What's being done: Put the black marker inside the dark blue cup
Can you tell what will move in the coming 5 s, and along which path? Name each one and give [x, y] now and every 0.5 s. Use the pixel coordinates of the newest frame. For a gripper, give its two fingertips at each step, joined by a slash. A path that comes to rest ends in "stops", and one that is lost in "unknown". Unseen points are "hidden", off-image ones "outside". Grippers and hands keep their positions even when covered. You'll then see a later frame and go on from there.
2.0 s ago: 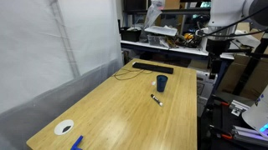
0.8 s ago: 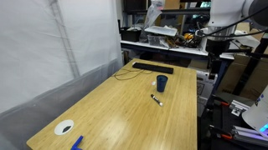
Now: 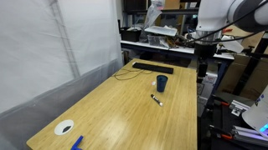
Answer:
gripper: [198, 72]/[198, 81] [195, 73]/[194, 81] [190, 82]/[186, 90] [179, 89]/[172, 96] [173, 90]/[163, 96] [172, 91]/[162, 97] [171, 91]/[162, 97] [172, 90]/[162, 95] [170, 89]/[158, 93] [168, 87]/[156, 91] [169, 89]/[158, 93]

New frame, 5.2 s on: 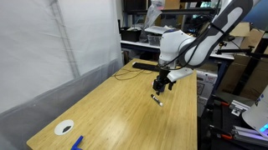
black marker: [157, 100] [157, 100] [157, 100] [157, 100] [157, 100] [157, 100] [156, 101] [154, 100] [152, 91] [154, 82] [157, 76]
gripper: [169, 89]/[158, 94] [169, 90]/[159, 95] [167, 92]/[157, 98] [164, 96]/[155, 101] [162, 98]/[153, 102] [161, 100]/[154, 103] [159, 100]/[157, 101] [157, 103]/[155, 104] [155, 94]/[153, 95] [157, 85]/[155, 86] [160, 77]/[158, 78]

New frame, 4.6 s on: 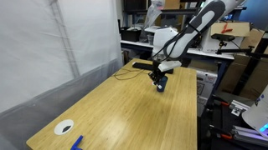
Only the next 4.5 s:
black marker: [155, 80] [158, 74] [160, 71] [159, 67] [158, 64] [157, 66] [159, 69] [161, 72] [161, 77] [161, 82]
gripper: [157, 83]/[155, 84] [161, 75]/[159, 76] [162, 74]/[160, 74] [162, 73]/[160, 73] [158, 64]/[156, 64] [158, 67]/[156, 68] [161, 70]/[159, 70] [163, 74]/[161, 75] [163, 75]/[159, 76] [166, 75]/[157, 77]

